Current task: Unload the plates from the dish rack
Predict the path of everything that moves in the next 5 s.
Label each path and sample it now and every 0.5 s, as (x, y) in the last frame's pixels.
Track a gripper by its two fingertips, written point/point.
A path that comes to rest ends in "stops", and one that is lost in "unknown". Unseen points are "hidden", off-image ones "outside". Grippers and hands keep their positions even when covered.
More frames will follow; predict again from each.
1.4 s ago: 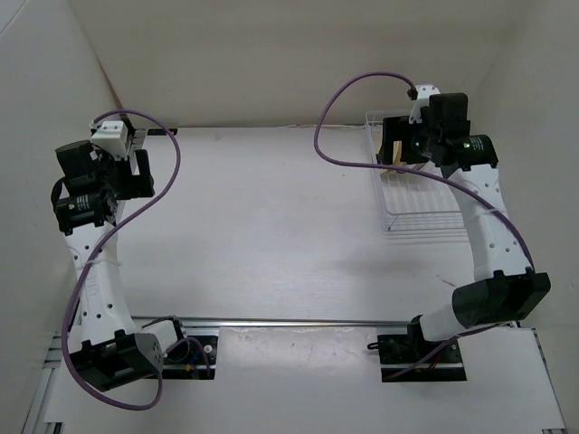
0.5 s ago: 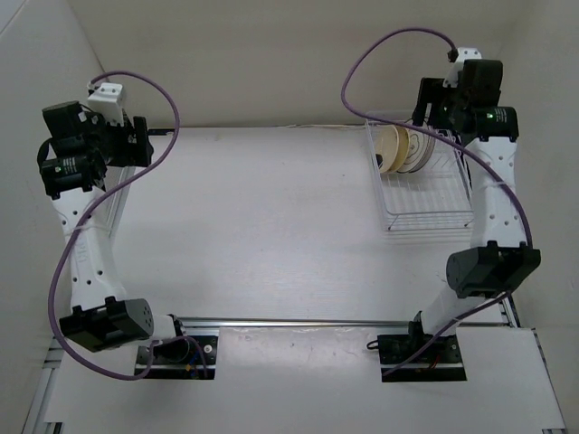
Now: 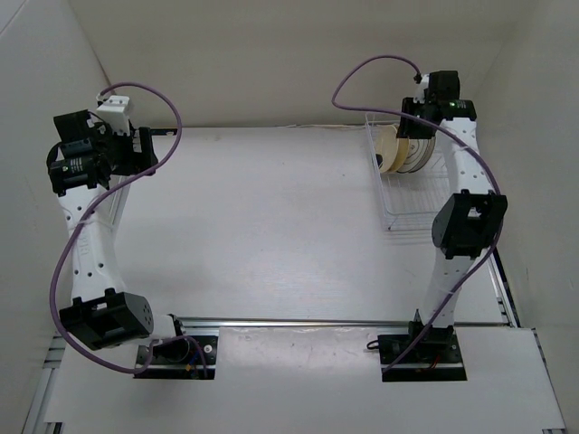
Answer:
cream plate with dark patch: (386, 149) (386, 149) (386, 149) (386, 149) (384, 141) (374, 116) (310, 160) (275, 182) (267, 179) (259, 176) (253, 169)
robot's left gripper: (124, 157)/(157, 160) (122, 159)/(155, 161) (120, 162)/(154, 164) (117, 162)/(151, 164) (120, 164)/(154, 167) (137, 162)/(168, 163) (183, 175)/(199, 169) (221, 181)/(233, 174) (232, 181)/(242, 175) (240, 179)/(241, 179) (236, 175)/(236, 175)
robot's right gripper: (398, 136)/(410, 136) (395, 136)/(406, 136) (394, 141)/(404, 142) (397, 145)/(399, 145) (401, 129)/(403, 129) (396, 108)/(398, 108) (323, 153)/(324, 153) (287, 174)/(288, 174) (273, 170)/(274, 171) (270, 168)/(271, 168) (284, 159)/(302, 159)

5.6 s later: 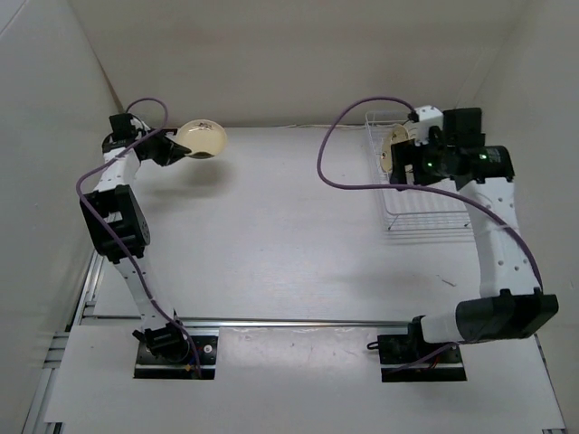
cream plate with dark patch: (201, 139) (188, 153) (191, 158) stops
cream plate with small motifs: (395, 149) (395, 149) (395, 149) (395, 149) (395, 149) (395, 149) (395, 149) (396, 149) (400, 142) (420, 115) (329, 179)
robot's left gripper: (190, 152)/(190, 151) (177, 162)/(177, 162) (179, 173)/(182, 166) (168, 181)/(178, 165) (144, 145)/(167, 135) (162, 158)/(189, 157) (165, 163)/(192, 163) (167, 166)/(193, 169) (169, 167)/(195, 170) (159, 157)/(187, 157) (179, 156)/(199, 154)
robot's right gripper: (391, 182)/(420, 173) (433, 204)/(467, 195) (433, 207)/(467, 197) (437, 192)/(472, 183) (429, 121)/(465, 119) (398, 141)/(428, 137) (400, 140)/(420, 137) (406, 145)/(410, 145) (415, 135)/(416, 135) (437, 111)/(438, 111) (348, 169)/(349, 168)

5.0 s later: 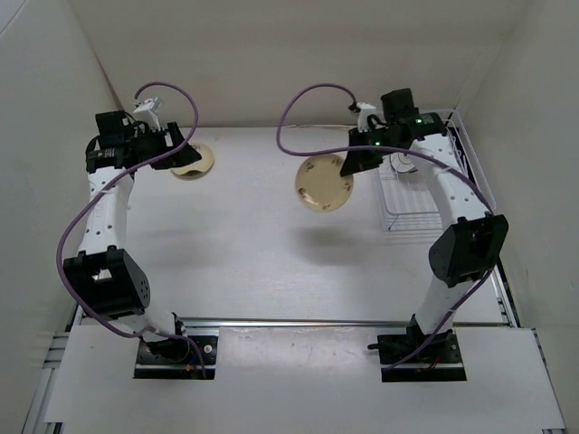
cream plate with small motifs: (324, 183) (282, 199) (267, 195) (252, 191) (248, 188) (233, 182) (196, 169) (187, 155) (190, 160) stops
robot's left gripper: (183, 158)/(201, 156) (218, 177)/(229, 173) (225, 184)/(235, 179) (226, 190)/(235, 186) (234, 191)/(234, 190) (221, 187)/(222, 186) (176, 176)/(177, 175) (173, 159)/(173, 158) (180, 171)/(181, 170) (180, 168)/(180, 167) (176, 170)/(180, 162)
robot's right gripper: (341, 173)/(342, 173) (296, 188)/(296, 187) (281, 182)/(281, 182) (267, 181)/(267, 181) (265, 179)/(265, 179) (268, 178)/(286, 173) (297, 172)/(319, 163) (323, 209)/(346, 197) (345, 211)/(368, 197) (346, 209)/(369, 194) (345, 206)/(369, 190)

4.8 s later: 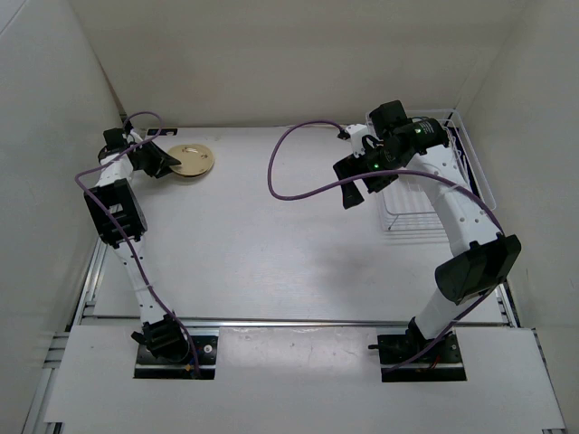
robot's left gripper: (177, 169)/(181, 163) (174, 170)/(182, 159) (167, 163)/(179, 153) (168, 181)/(183, 172) (145, 146)/(166, 140) (157, 160)/(186, 161) (169, 171)/(197, 175) (172, 171)/(200, 176) (174, 173)/(201, 178) (176, 176)/(202, 179) (162, 160)/(191, 164)
robot's right gripper: (345, 206)/(369, 190) (345, 206)/(368, 191) (343, 210)/(365, 195) (343, 208)/(366, 193) (408, 140)/(445, 138) (430, 128)/(465, 128) (425, 133)/(438, 132) (423, 135)/(435, 134) (425, 137)/(432, 137) (424, 134)/(424, 134) (425, 133)/(425, 133)

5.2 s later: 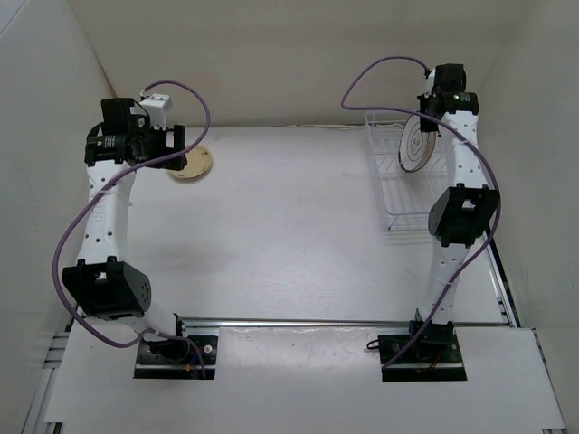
white plate with dark rings: (415, 141) (377, 138) (328, 186) (298, 196) (288, 184) (284, 178) (286, 173) (279, 158) stops
robot's left gripper: (156, 157)/(186, 161) (190, 166)/(212, 162) (218, 168)/(228, 159) (235, 173)/(243, 165) (241, 184)/(251, 175) (259, 188)/(263, 185) (267, 180)/(268, 180) (263, 156)/(263, 155) (260, 169)/(261, 168) (259, 168)/(261, 167) (253, 173)/(266, 167)
robot's right gripper: (427, 129)/(427, 129) (403, 127)/(403, 127) (345, 173)/(346, 173) (314, 181)/(314, 181) (306, 172)/(306, 172) (303, 166)/(303, 167) (307, 162)/(321, 167) (373, 177)/(402, 173) (413, 232)/(444, 220) (413, 235)/(444, 223) (411, 240)/(442, 228)

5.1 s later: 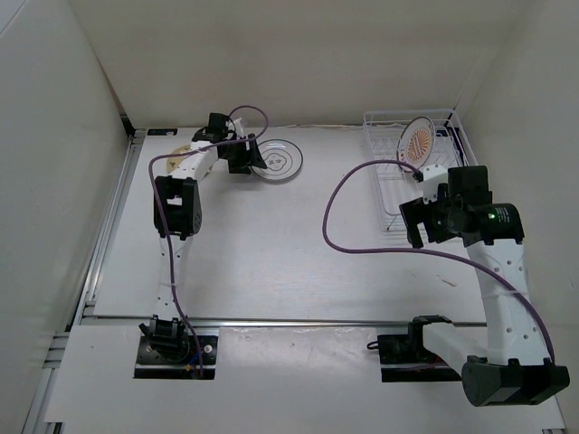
white plate with orange sunburst: (416, 145) (416, 145) (416, 145) (416, 145) (416, 145) (416, 145) (420, 137) (422, 124) (402, 124) (338, 153) (303, 165)
robot's left gripper: (251, 173)/(266, 168) (238, 180)/(260, 181) (229, 143)/(253, 157) (238, 169)/(258, 181) (219, 167)/(241, 163) (221, 173)/(239, 164) (218, 179)/(237, 170) (184, 172)/(211, 163) (185, 161)/(213, 154) (227, 167)/(241, 163) (234, 173)/(245, 166)
robot's right gripper: (410, 238)/(442, 226) (426, 192)/(463, 187) (434, 124)/(465, 130) (418, 140)/(443, 145) (420, 140)/(439, 142) (428, 145)/(429, 145) (429, 144)/(430, 144) (447, 112)/(448, 112) (414, 126)/(415, 126) (361, 152)/(361, 152) (319, 159)/(319, 160)

